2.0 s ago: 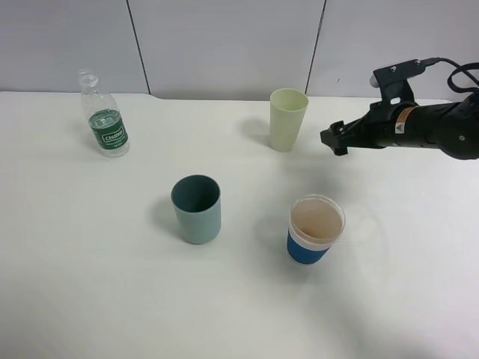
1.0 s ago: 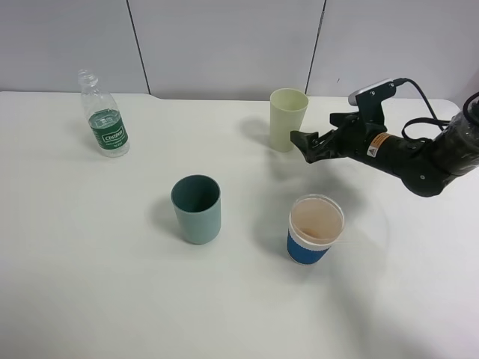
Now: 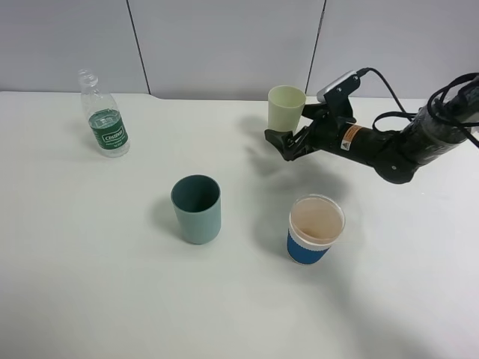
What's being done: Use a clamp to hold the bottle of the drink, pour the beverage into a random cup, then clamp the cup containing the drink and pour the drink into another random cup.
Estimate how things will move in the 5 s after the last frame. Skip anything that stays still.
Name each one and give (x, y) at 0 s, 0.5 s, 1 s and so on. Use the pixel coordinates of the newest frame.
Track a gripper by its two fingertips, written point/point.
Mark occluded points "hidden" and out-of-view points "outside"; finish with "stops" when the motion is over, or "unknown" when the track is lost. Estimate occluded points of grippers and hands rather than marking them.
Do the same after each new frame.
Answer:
pale green cup: (285, 116) (285, 116) (284, 117) (282, 118) (273, 117) (235, 99) (201, 87) (179, 93) (175, 93) (175, 103) (177, 107)
black robot gripper: (265, 133)/(299, 109) (257, 130)/(290, 108) (253, 127)/(283, 107) (255, 123)/(279, 107) (247, 121)/(266, 105) (209, 109)/(229, 88) (176, 103)/(195, 75) (159, 120)/(174, 75) (156, 123)/(168, 74) (158, 136)/(160, 81) (165, 135)/(148, 86)

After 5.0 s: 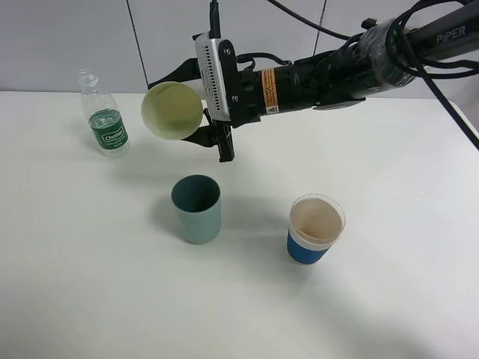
pale green cup: (177, 107) (178, 110) (178, 112) (178, 113) (178, 114) (179, 113) (176, 113) (171, 114) (173, 114) (196, 85) (219, 71)
black robot gripper: (165, 135)/(148, 86) (169, 133)/(149, 89) (171, 130)/(149, 91) (172, 126)/(148, 92) (174, 123)/(148, 93) (176, 120)/(147, 94) (175, 116)/(143, 99) (171, 109)/(137, 106) (171, 117)/(142, 99) (178, 90)/(181, 75) (192, 76)/(212, 63)

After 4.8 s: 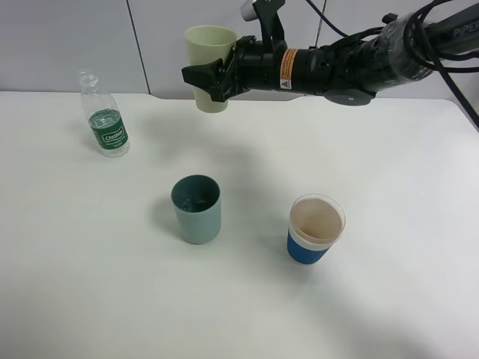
pale green cup: (210, 67) (231, 77) (236, 95) (236, 112) (236, 116) stops
black robot gripper: (183, 73)/(204, 60) (205, 81)/(225, 68) (212, 98)/(231, 85) (213, 115)/(232, 100) (211, 120)/(234, 102) (208, 121)/(236, 101) (208, 105)/(228, 89) (225, 78)/(231, 64) (253, 63)/(255, 43) outside outside

